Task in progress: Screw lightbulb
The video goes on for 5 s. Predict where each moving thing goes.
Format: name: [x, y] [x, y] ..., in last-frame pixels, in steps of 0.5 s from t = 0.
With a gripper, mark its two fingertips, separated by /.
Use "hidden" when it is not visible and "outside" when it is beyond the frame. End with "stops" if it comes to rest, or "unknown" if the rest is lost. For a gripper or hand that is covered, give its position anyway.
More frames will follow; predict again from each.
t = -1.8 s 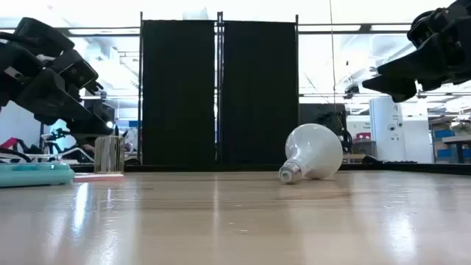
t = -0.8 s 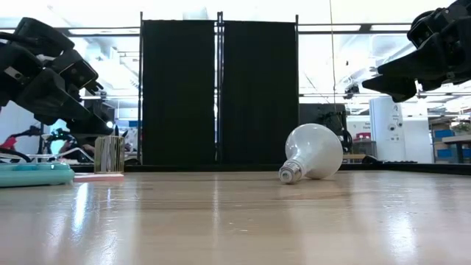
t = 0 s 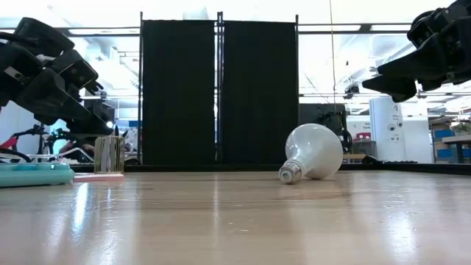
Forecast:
robot's left gripper: [109, 134]/[87, 119] [109, 134]/[87, 119] [109, 134]/[87, 119] [109, 134]/[87, 119] [109, 134]/[87, 119] [109, 134]/[87, 119] [109, 133]/[87, 119] [111, 131]/[89, 116] [112, 129]/[90, 114] [124, 114]/[98, 115] outside
robot's right gripper: [378, 74]/[362, 86] [366, 41]/[358, 71] [358, 10]/[349, 45] [325, 60]/[326, 91] [272, 50]/[276, 69] [270, 46]/[276, 61] [269, 49]/[273, 64] [253, 52]/[253, 63] [278, 26]/[271, 43] outside outside/[259, 1]

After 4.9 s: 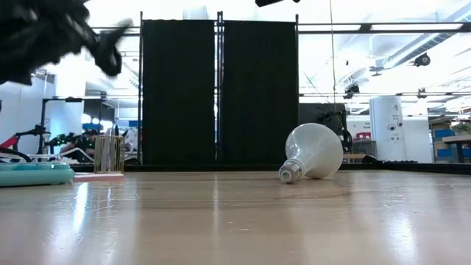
robot's left gripper: [132, 18]/outside outside outside [173, 26]/[167, 3] [153, 92]/[160, 83] [45, 86]/[43, 76] outside outside outside outside outside
robot's right gripper: outside outside/[261, 5] [306, 18]/[295, 35] [290, 36]/[283, 56] [288, 55]/[277, 68] [300, 33]/[287, 56] outside/[298, 39] outside/[292, 30] [326, 10]/[294, 40] [320, 47]/[295, 60] [313, 40]/[290, 54]

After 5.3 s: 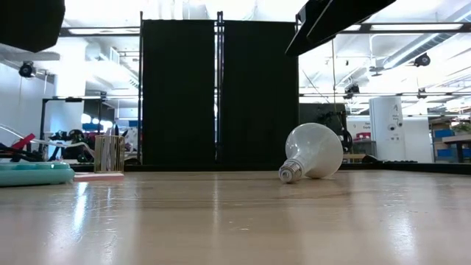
lamp with round wooden base: hidden hidden hidden hidden hidden [17, 99] [19, 107] [18, 112] stops
robot's left gripper: outside outside outside outside outside outside [50, 84]/[63, 77] [86, 65]/[109, 45] [88, 3]/outside outside outside
robot's right gripper: [312, 40]/[289, 55] [298, 35]/[280, 51] [292, 31]/[277, 49] [283, 39]/[270, 51] [263, 23]/[254, 35] [266, 26]/[255, 38] [275, 25]/[259, 44] [294, 56]/[274, 69] [292, 62]/[279, 75] outside outside

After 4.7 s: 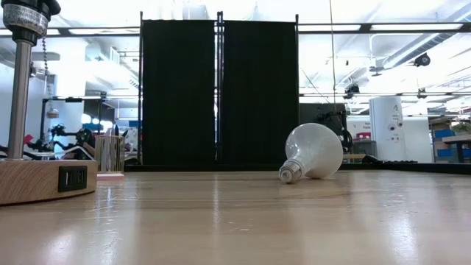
lamp with round wooden base: [18, 112] [18, 112] [18, 112] [18, 112] [18, 112] [19, 112] [30, 107] [110, 89] [186, 76] [220, 105] [213, 115]
robot's left gripper: outside [16, 63]/outside [20, 57]/outside [38, 62]/outside [47, 39]/[6, 15] [50, 40]/[11, 14] [53, 39]/[36, 25] [142, 39]/[138, 27] [218, 29]/[220, 23] [245, 63]/[249, 58] [237, 84]/[240, 81]
robot's right gripper: outside outside outside outside outside [196, 9]/[223, 30] [198, 22]/[225, 40] [258, 24]/[281, 39] [280, 53]/[305, 63] [303, 52]/[322, 59] [311, 76]/[328, 76]

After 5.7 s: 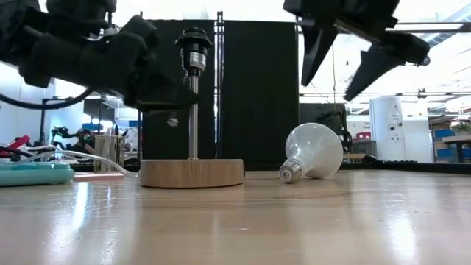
white light bulb: [312, 152] [312, 152] [312, 152] [311, 152] [310, 152] [309, 152] [293, 103] [273, 40] hidden hidden [188, 0]
robot's left gripper: [199, 106]/[199, 102] [160, 117]/[154, 113] [172, 97]/[168, 90] [174, 112]/[172, 108] [171, 116]/[166, 108] [171, 116]/[166, 108] [170, 105]/[166, 97] [154, 73]/[142, 55] [162, 8]/outside outside [162, 10]/outside
robot's right gripper: [307, 87]/[347, 101] [286, 135]/[336, 148] [285, 162]/[334, 175] [276, 160]/[319, 177] [280, 166]/[315, 179] [286, 169]/[307, 176] [274, 137]/[294, 141] [278, 42]/[290, 47] outside outside outside

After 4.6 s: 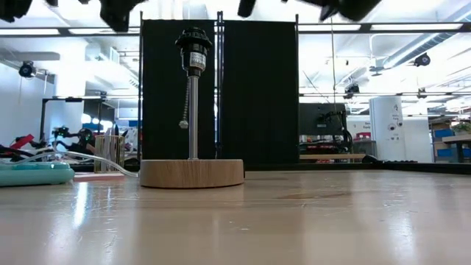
robot's left gripper: outside [164, 10]/outside [172, 16]/outside [173, 5]/outside [174, 5]/outside [173, 4]/outside [173, 4]/outside [173, 3]/outside [173, 3]/outside [173, 3]/outside [160, 18]/outside
robot's right gripper: outside outside outside/[175, 4] [177, 1]/[178, 13] [178, 4]/[180, 16] [173, 10]/[175, 26] outside/[178, 11] outside/[180, 5] outside/[180, 7] outside/[181, 2] outside/[181, 8]

